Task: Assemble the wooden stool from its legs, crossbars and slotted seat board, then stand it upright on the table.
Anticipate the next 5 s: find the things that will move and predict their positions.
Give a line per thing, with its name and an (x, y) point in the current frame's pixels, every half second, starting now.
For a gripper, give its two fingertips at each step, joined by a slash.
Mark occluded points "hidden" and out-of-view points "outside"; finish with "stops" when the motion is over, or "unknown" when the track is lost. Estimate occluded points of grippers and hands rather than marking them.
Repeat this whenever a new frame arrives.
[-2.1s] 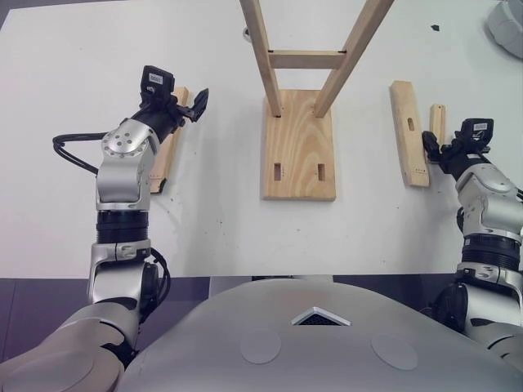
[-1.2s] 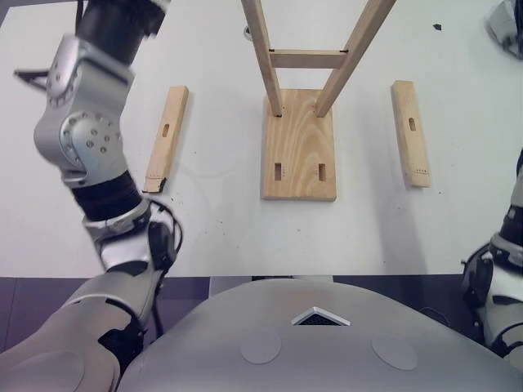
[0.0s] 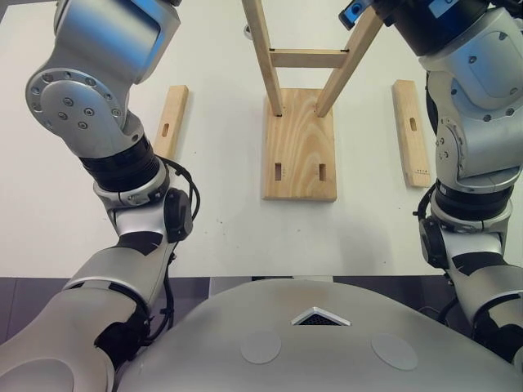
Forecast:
short wooden crossbar: hidden hidden (107, 60) (129, 92) (138, 102) (131, 107) (130, 111) (132, 113) (134, 116) stops
left gripper: outside outside (106, 43)/(99, 47) (130, 78)/(123, 80) (137, 86)/(130, 89) (131, 92)/(125, 95) (132, 97)/(124, 100) (136, 101)/(126, 105) (140, 105)/(128, 109) (148, 118)/(133, 118) (158, 135)/(139, 132)
right gripper: (320, 0)/(384, 0) (319, 0)/(396, 0) (391, 20)/(458, 0) (387, 45)/(445, 9) (389, 45)/(447, 11) (392, 45)/(451, 11) (396, 47)/(454, 13) (398, 50)/(456, 16) (401, 53)/(458, 19) (400, 58)/(456, 25) (396, 66)/(451, 33)

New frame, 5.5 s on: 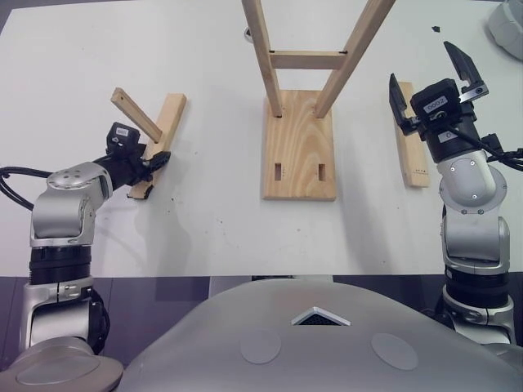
short wooden crossbar: (136, 115) (102, 33) hidden hidden hidden hidden hidden (337, 136) (339, 133) (339, 129) (339, 126)
wooden leg with black tape: (159, 145) (147, 61) (195, 19) (228, 16) (236, 19) (292, 17) (360, 64) (402, 119) (405, 111) (406, 102) (407, 103)
slotted seat board with two legs and crossbar: (305, 109) (305, 109) (305, 109) (305, 109) (305, 109) (305, 109) (305, 109) (305, 109) (311, 105) (315, 101) (313, 100)
left gripper: (169, 153)/(145, 145) (159, 74)/(131, 69) (218, 11)/(194, 10) (259, 0)/(237, 0) (272, 0)/(240, 0) (273, 8)/(211, 0) (226, 41)/(164, 30) (172, 68)/(127, 64) (177, 63)/(132, 59) (182, 61)/(137, 57) (188, 62)/(144, 57)
right gripper: (392, 73)/(445, 42) (425, 15)/(486, 8) outside outside outside (474, 0)/(494, 0) (447, 34)/(468, 38) (426, 78)/(447, 85) (424, 68)/(449, 77) (421, 57)/(449, 67) (426, 59)/(454, 68)

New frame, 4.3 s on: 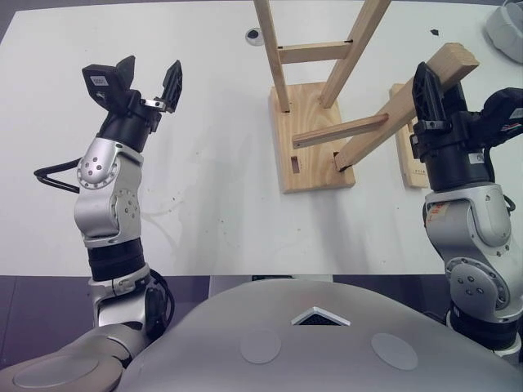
short wooden crossbar: (340, 131) (339, 127) (338, 129) (334, 134) (332, 136) (331, 136) (330, 136) (314, 138) (306, 139) (308, 140) (311, 144)
wooden leg with black tape: (406, 106) (407, 102) (406, 106) (403, 110) (400, 109) (399, 107) (397, 105) (361, 73) (362, 74) (365, 76) (367, 78)
left gripper: (179, 60)/(134, 56) (185, 62)/(141, 57) (189, 61)/(146, 56) (191, 58)/(148, 54) (192, 58)/(149, 54) (193, 58)/(150, 54) (194, 59)/(150, 54) (198, 56)/(155, 50) (226, 74)/(185, 66) (280, 107)/(245, 98) (280, 112)/(247, 104)
right gripper: (422, 63)/(449, 72) (424, 58)/(452, 68) (426, 64)/(453, 73) (421, 73)/(449, 81) (413, 73)/(443, 81) (409, 71)/(441, 79) (405, 69)/(438, 78) (362, 131)/(389, 128) (368, 80)/(401, 73) (363, 43)/(392, 36) (364, 41)/(387, 38)

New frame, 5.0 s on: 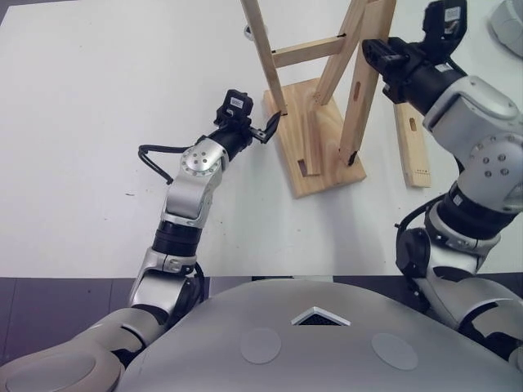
wooden leg with black tape: (367, 78) (413, 61) (407, 86) (407, 91) (412, 96) (415, 105) (421, 98) (423, 96) (424, 100) (415, 99) (406, 99)
left gripper: (280, 112)/(247, 104) (274, 113)/(243, 103) (273, 104)/(244, 92) (266, 86)/(233, 75) (250, 59)/(213, 52) (239, 45)/(202, 40) (239, 47)/(202, 42) (240, 50)/(204, 46) (240, 46)/(203, 42) (237, 27)/(198, 25) (233, 8)/(193, 7)
right gripper: (364, 41)/(387, 38) (427, 16)/(459, 23) (415, 61)/(443, 69) (415, 69)/(442, 77) (419, 77)/(448, 84) (422, 90)/(451, 95) (436, 77)/(464, 86) (435, 76)/(465, 84) (438, 81)/(467, 89) (424, 83)/(455, 88) (410, 84)/(442, 88)

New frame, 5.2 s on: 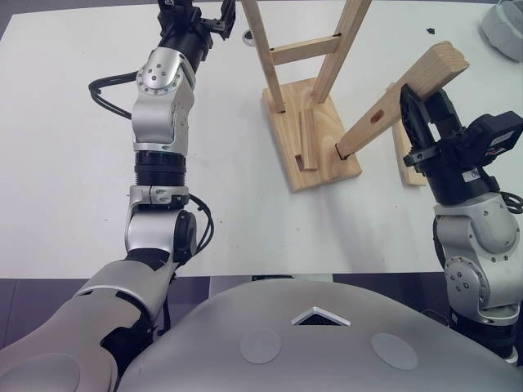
short wooden crossbar: (308, 140) (315, 136) (316, 135) (316, 135) (316, 135) (318, 135) (320, 135) (321, 134) (321, 134) (308, 122) (303, 117)
wooden leg with black tape: (403, 99) (421, 91) (427, 90) (426, 88) (420, 89) (416, 89) (412, 89) (431, 76) (427, 91) (410, 117) (405, 114)
slotted seat board with two legs and crossbar: (308, 100) (314, 96) (315, 96) (315, 96) (315, 96) (315, 95) (315, 95) (316, 95) (316, 95) (302, 85) (297, 81)
left gripper: (231, 0)/(191, 0) (227, 0)/(188, 0) (229, 3)/(190, 0) (235, 10)/(196, 6) (237, 14)/(199, 9) (239, 15)/(201, 10) (241, 16)/(203, 11) (245, 19)/(208, 12) (247, 16)/(209, 9) (240, 21)/(202, 15) (230, 28)/(192, 24)
right gripper: (404, 85)/(437, 87) (430, 72)/(461, 79) (442, 67)/(472, 75) (440, 66)/(469, 73) (430, 69)/(460, 75) (423, 70)/(453, 75) (418, 69)/(446, 73) (441, 54)/(472, 59) (437, 74)/(467, 79) (417, 113)/(445, 118) (413, 109)/(439, 111)

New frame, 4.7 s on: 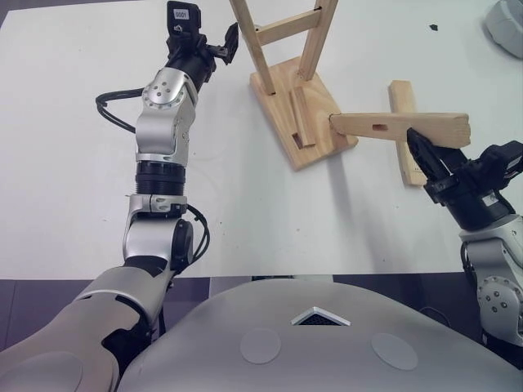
wooden leg with black tape: (403, 128) (407, 104) (411, 79) (412, 65) (409, 65) (398, 64) (382, 63) (398, 32) (360, 30) (358, 36) (357, 42)
left gripper: (237, 23)/(199, 17) (226, 31)/(188, 28) (214, 39)/(177, 40) (208, 43)/(171, 46) (210, 42)/(173, 45) (209, 42)/(172, 45) (207, 41)/(170, 45) (232, 47)/(195, 38) (351, 77)/(327, 21) (345, 82)/(324, 40) (339, 87)/(321, 58)
right gripper: (409, 129)/(436, 133) (415, 96)/(441, 96) (421, 64)/(445, 59) (422, 47)/(446, 39) (417, 51)/(442, 42) (402, 50)/(428, 39) (382, 49)/(409, 34) (437, 0)/(460, 0) (418, 0)/(441, 0) (414, 0)/(438, 0) (409, 0)/(434, 0)

